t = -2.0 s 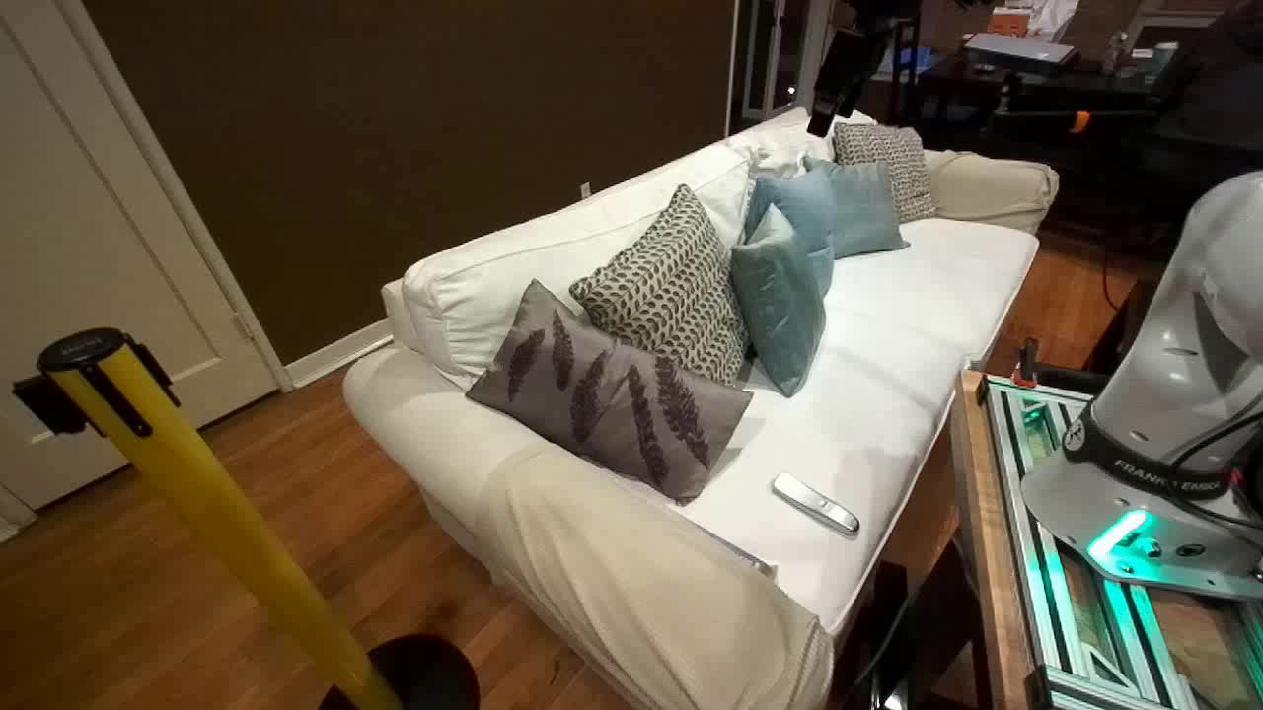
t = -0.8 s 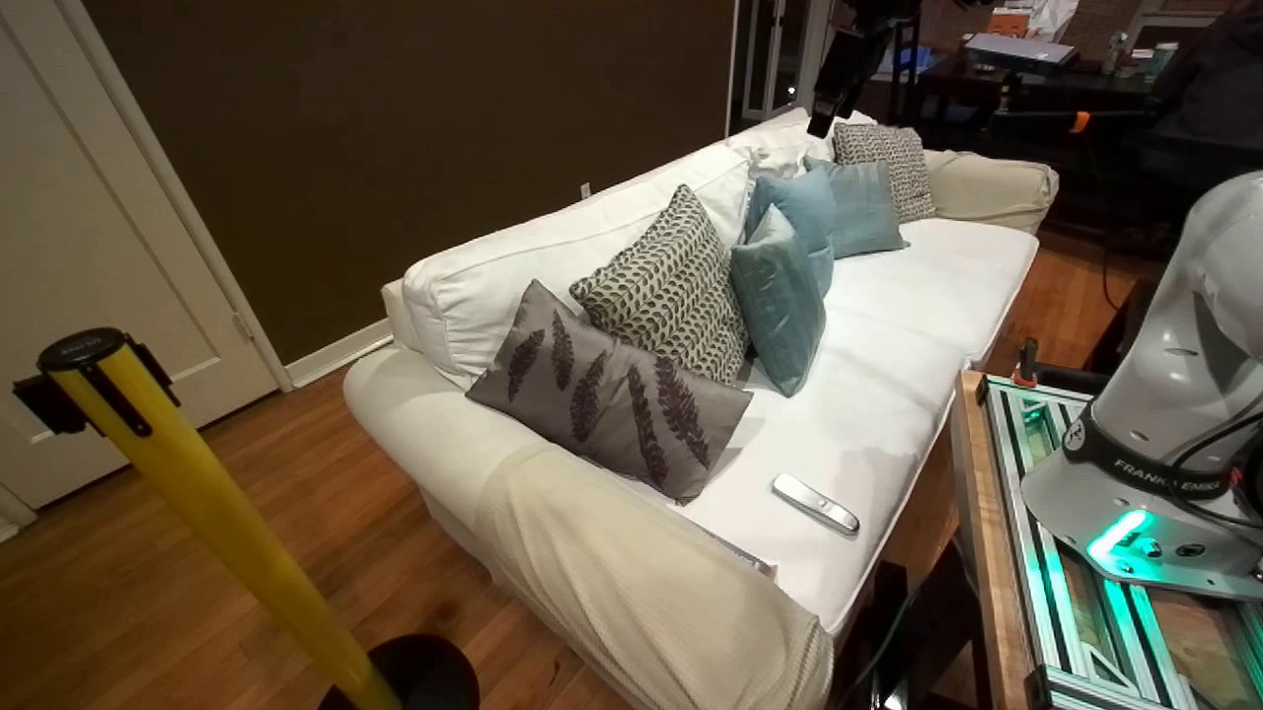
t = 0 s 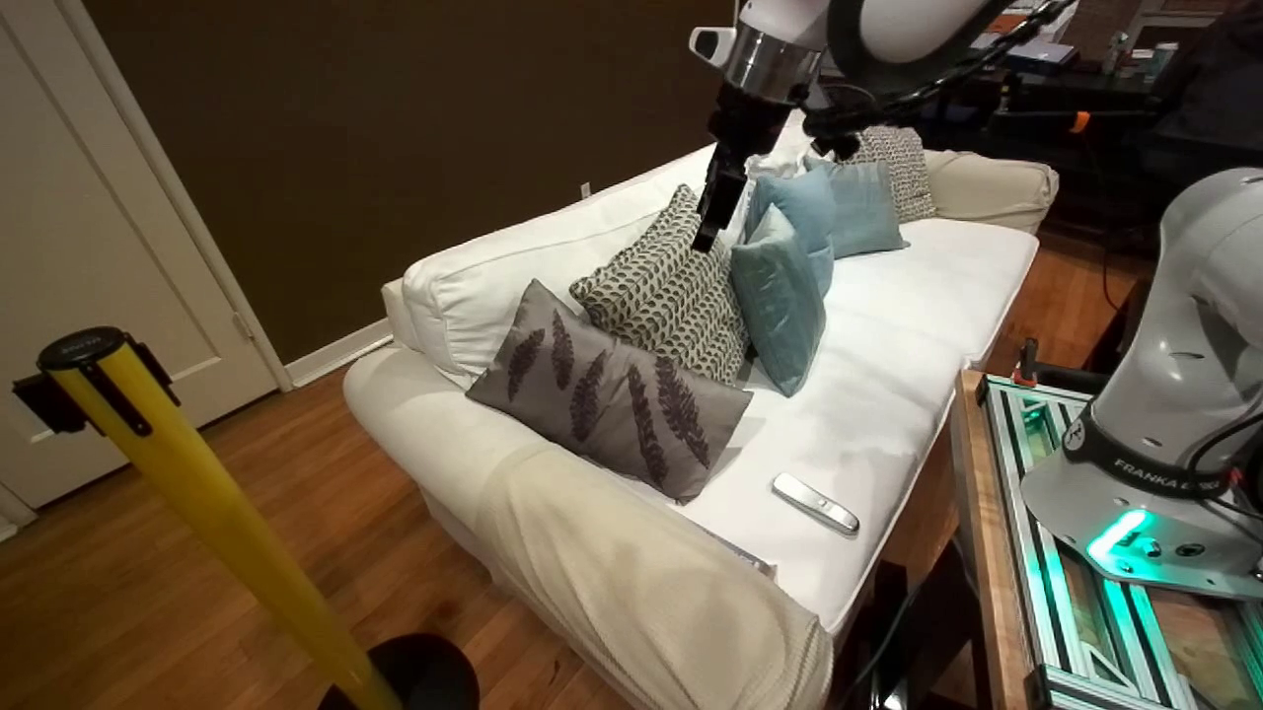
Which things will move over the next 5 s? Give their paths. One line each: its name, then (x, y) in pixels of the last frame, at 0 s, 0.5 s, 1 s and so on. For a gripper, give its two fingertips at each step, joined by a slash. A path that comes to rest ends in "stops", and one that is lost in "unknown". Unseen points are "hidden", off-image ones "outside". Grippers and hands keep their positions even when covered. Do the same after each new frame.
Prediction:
gripper: (701, 216)/(700, 251) (644, 236)/(648, 271) (617, 244)/(618, 276) (601, 245)/(598, 273) (598, 245)/(594, 273) (593, 262)/(590, 289) (578, 283)/(573, 309) (567, 281)/(560, 306) (556, 284)/(546, 308) (554, 291)/(540, 314) (551, 306)/(540, 324)

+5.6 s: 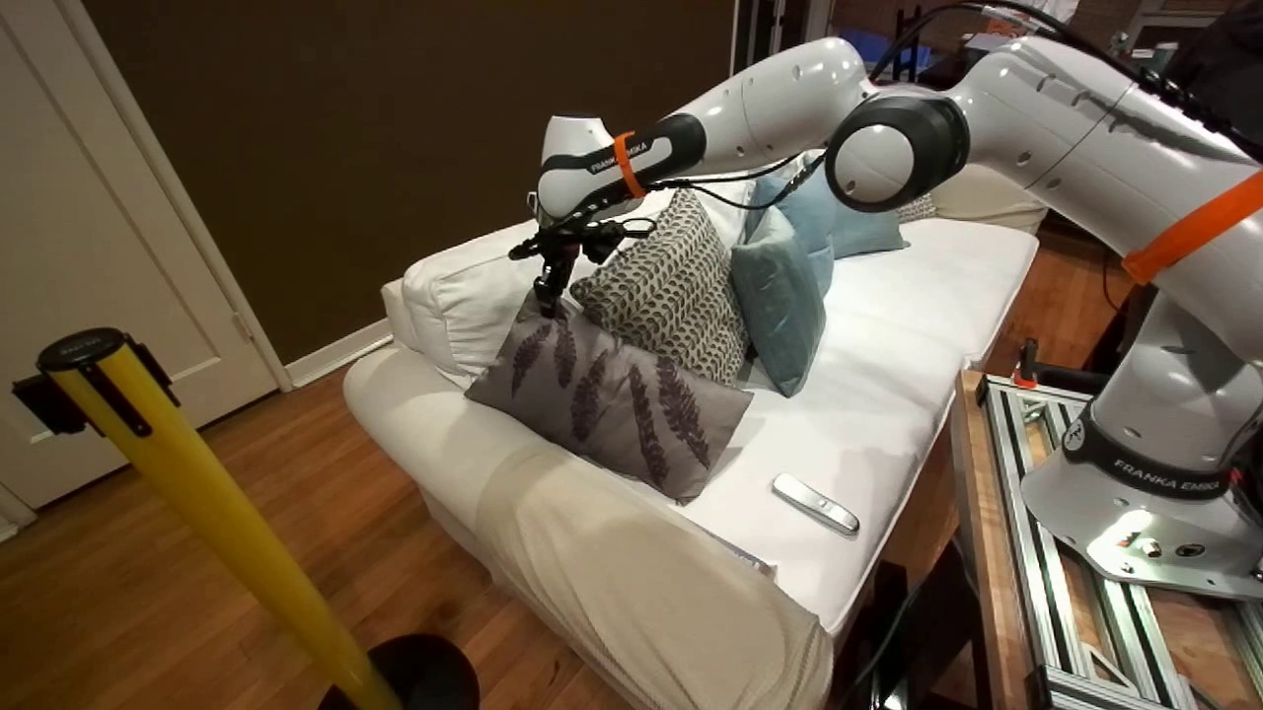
gray pillow with purple leaf pattern: (610, 394) (628, 352) (647, 309) (653, 287) (657, 267) (653, 243) (639, 215) (626, 195) (631, 195) (634, 201) (641, 213)
gripper: (554, 311)/(551, 316) (579, 272)/(577, 274) (618, 204)/(615, 205) (645, 161)/(642, 160) (645, 145)/(640, 143) (641, 125)/(636, 122) (619, 92)/(615, 87) (618, 76)/(615, 70) (629, 82)/(626, 77) (629, 95)/(625, 90) (625, 109)/(603, 89)

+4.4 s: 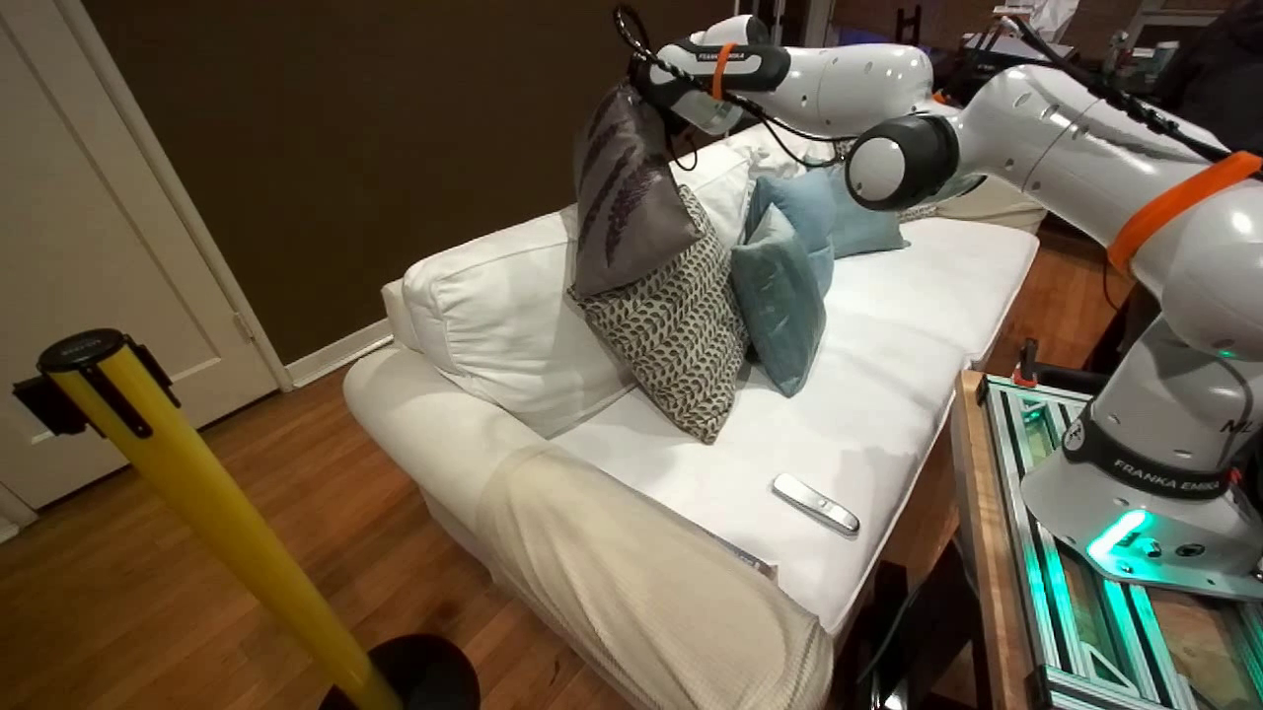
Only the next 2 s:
gripper: (628, 92)/(625, 87) (627, 109)/(608, 91) (617, 105)/(581, 81) (628, 113)/(588, 102) (664, 122)/(629, 127)

